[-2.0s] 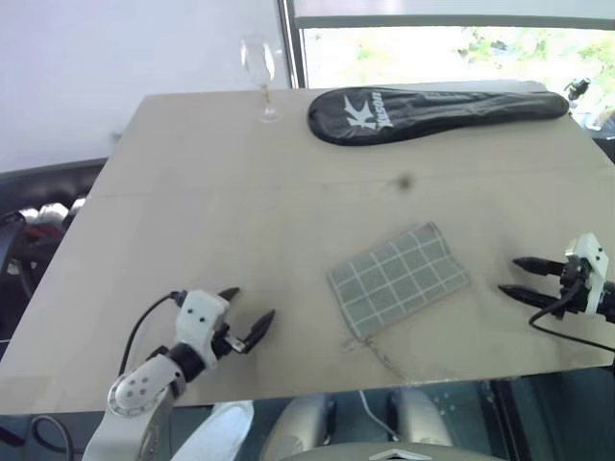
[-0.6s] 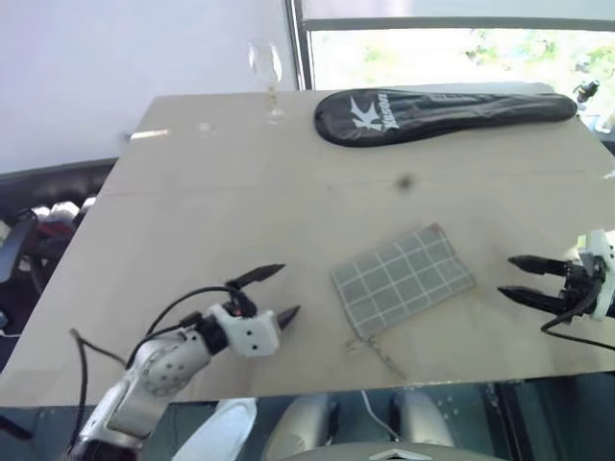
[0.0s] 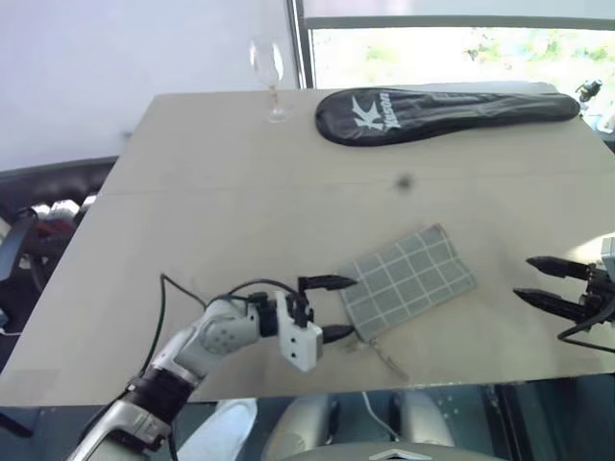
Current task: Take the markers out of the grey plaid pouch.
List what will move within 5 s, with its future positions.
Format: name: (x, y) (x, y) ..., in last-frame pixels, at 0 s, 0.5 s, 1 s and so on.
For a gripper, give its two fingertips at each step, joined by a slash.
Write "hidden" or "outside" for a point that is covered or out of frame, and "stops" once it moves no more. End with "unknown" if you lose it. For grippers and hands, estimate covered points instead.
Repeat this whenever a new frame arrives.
grey plaid pouch: (405, 281) (410, 268) (411, 262) (414, 262) (413, 262) (412, 261) (412, 260) (412, 258) (409, 246) (428, 244) (431, 258)
left gripper: (357, 281)/(355, 328) (378, 289)/(373, 294) (381, 281)/(376, 288) (384, 282)/(379, 289) (385, 282)/(381, 289) (385, 282)/(380, 288) (384, 280)/(380, 287) (385, 276)/(380, 283) (387, 261)/(384, 269) (389, 254)/(392, 263) (391, 266)/(395, 276)
right gripper: (526, 259)/(513, 290) (520, 256)/(505, 289) (422, 312)/(415, 348) (398, 313)/(386, 334) (424, 302)/(420, 307) (475, 271)/(470, 277) (475, 273)/(461, 286) (456, 267)/(442, 277) (432, 259)/(426, 267) (411, 247)/(406, 255) (413, 259)/(406, 270)

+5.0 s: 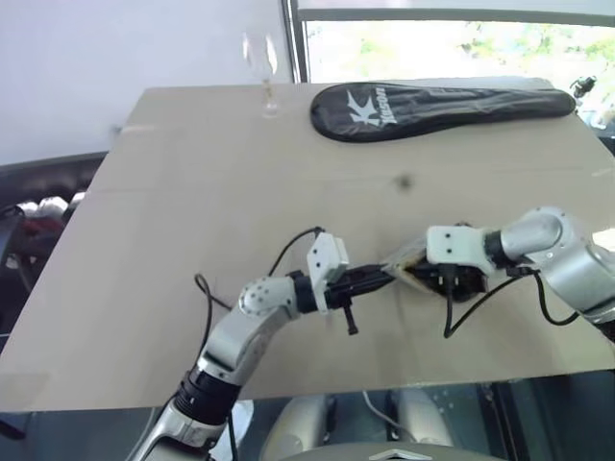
grey plaid pouch: (431, 258) (430, 260) (428, 257) (427, 259) (415, 246) (400, 227) (395, 227) (396, 234) stops
left gripper: (391, 266)/(395, 276) (392, 269)/(396, 277) (389, 272)/(392, 280) (388, 268)/(392, 277) (385, 264)/(387, 273) (381, 260)/(382, 268) (380, 255)/(384, 263) (379, 258)/(384, 266) stops
right gripper: (413, 259)/(406, 270) (408, 258)/(404, 270) (413, 260)/(407, 273) (425, 264)/(419, 275) (413, 252)/(408, 266) (401, 236)/(396, 250) (399, 230)/(392, 245) (400, 232)/(393, 247) (400, 227)/(391, 246) (403, 230)/(397, 241) (402, 232)/(399, 239)

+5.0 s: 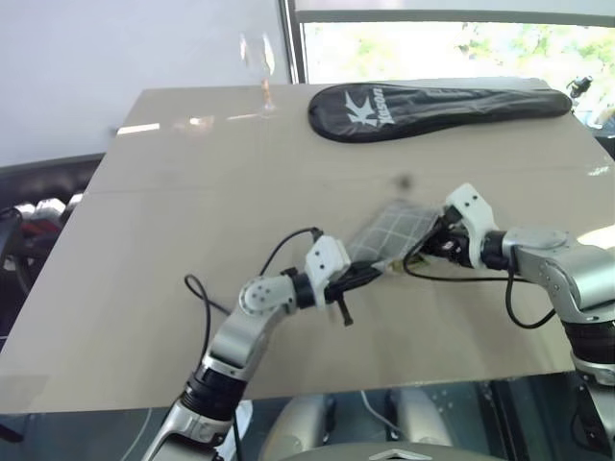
grey plaid pouch: (397, 235) (398, 236) (397, 238) (392, 237) (387, 236) (369, 233) (359, 231) (359, 231) (357, 231) (356, 231) (316, 225)
black marker with red cap: hidden (423, 235) (439, 244) (461, 256) (482, 268) (550, 279) (590, 286) hidden hidden hidden hidden
green highlighter: hidden (417, 242) (415, 242) (409, 243) (403, 244) (384, 241) (373, 239) (373, 237) (374, 237) (376, 238) (456, 241)
left gripper: (378, 262)/(382, 270) (378, 262)/(382, 270) (371, 262)/(376, 269) (361, 262)/(367, 269) (351, 261)/(357, 268) (333, 263)/(339, 269) (326, 263)/(331, 269) (328, 264)/(334, 270) (329, 265)/(335, 272) (325, 266)/(331, 272) (291, 263)/(297, 269)
right gripper: (402, 232)/(399, 239) (416, 228)/(413, 235) (442, 241)/(439, 248) (473, 261)/(470, 269) (505, 282)/(501, 290) (541, 279)/(537, 286) (507, 258)/(494, 274) (416, 233)/(399, 259) (382, 226)/(370, 245) (381, 237)/(376, 245) (470, 242)/(463, 255)

